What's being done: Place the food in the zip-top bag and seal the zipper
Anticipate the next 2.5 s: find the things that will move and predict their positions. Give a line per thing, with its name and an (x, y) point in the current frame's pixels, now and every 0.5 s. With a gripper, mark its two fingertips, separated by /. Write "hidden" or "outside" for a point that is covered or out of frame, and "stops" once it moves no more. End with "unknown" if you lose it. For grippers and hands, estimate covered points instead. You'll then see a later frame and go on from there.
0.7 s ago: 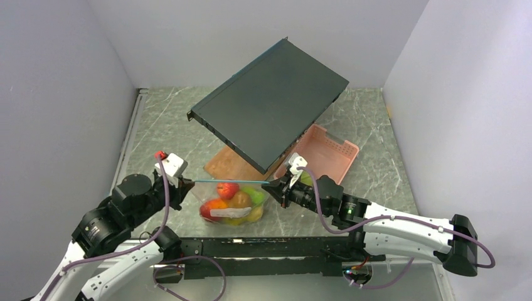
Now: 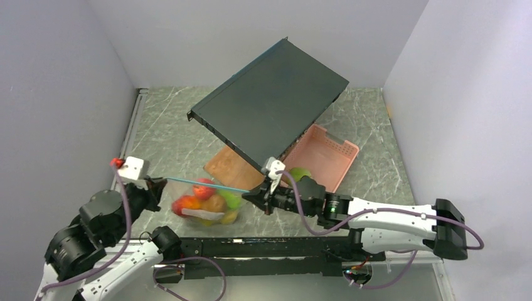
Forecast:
clear zip-top bag of toy fruit: (205, 202) (197, 213) (216, 198) (232, 193) stops
robot's left gripper: (164, 178)/(164, 178) (111, 182)/(139, 178) (131, 178)/(157, 179) (138, 177)/(164, 178) (134, 172)/(160, 173) (113, 161)/(140, 161)
robot's right gripper: (243, 195)/(243, 194) (217, 201)/(217, 201) (245, 193)/(245, 193) (268, 197)/(271, 197) (290, 179)/(314, 180) (340, 146)/(370, 148)

